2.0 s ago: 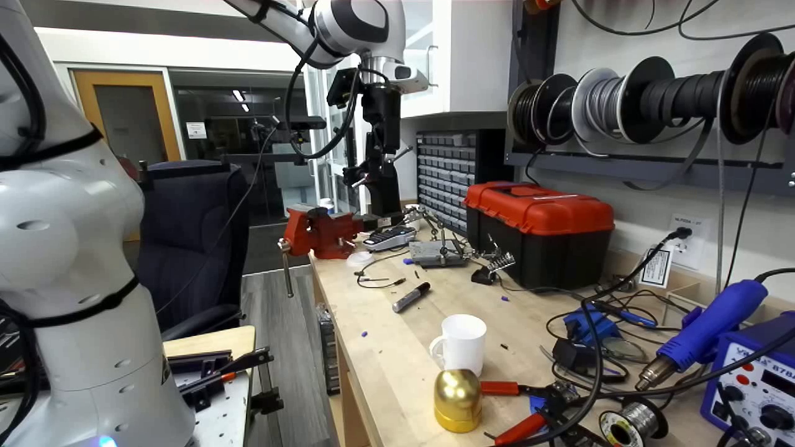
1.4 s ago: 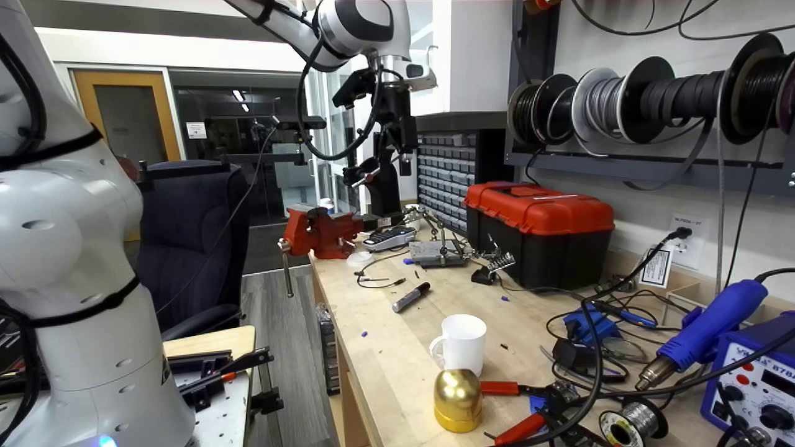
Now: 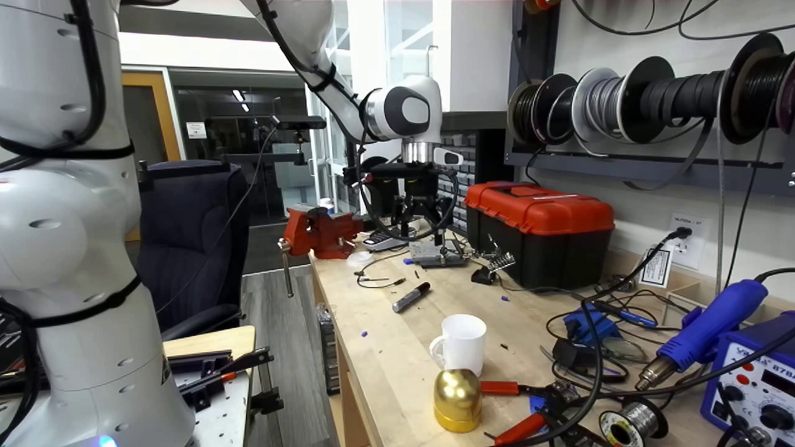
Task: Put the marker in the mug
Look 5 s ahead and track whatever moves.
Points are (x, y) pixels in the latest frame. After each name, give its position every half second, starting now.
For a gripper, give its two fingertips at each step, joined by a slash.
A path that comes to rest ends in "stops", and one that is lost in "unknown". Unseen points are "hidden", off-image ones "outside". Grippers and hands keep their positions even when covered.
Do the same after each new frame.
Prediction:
gray marker with black cap: (411, 297) (411, 297) (411, 297) (411, 297) (411, 297) (411, 297) (411, 297) (411, 297) (410, 298) (410, 295) (414, 281)
gripper: (438, 244)/(407, 240) (433, 257)/(403, 252) (428, 262)/(399, 255) (429, 262)/(399, 257) (432, 276)/(402, 269) (430, 286)/(400, 277) (429, 291)/(399, 282) (425, 295)/(405, 288) (421, 293)/(416, 291) (422, 290)/(417, 288) (428, 276)/(422, 274)

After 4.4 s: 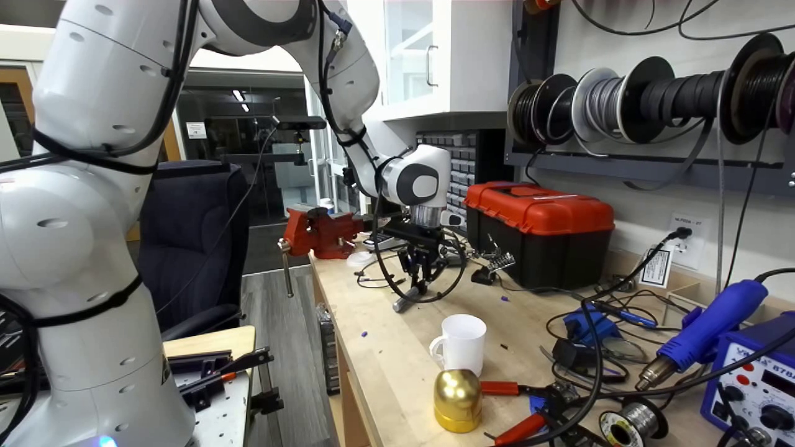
gray marker with black cap: (410, 298) (413, 283) (421, 273) (435, 269) (451, 266) (466, 281) (467, 303) (462, 296) (461, 298) (469, 311) (458, 323)
gripper: (422, 292)/(416, 290) (426, 279)/(420, 277) (437, 266)/(431, 265) (453, 263)/(447, 261) (475, 256)/(468, 254) (494, 266)/(487, 264) (493, 286)/(486, 283) (485, 276)/(479, 274) (481, 276)/(475, 275) (492, 289)/(485, 287) (499, 288)/(484, 285)

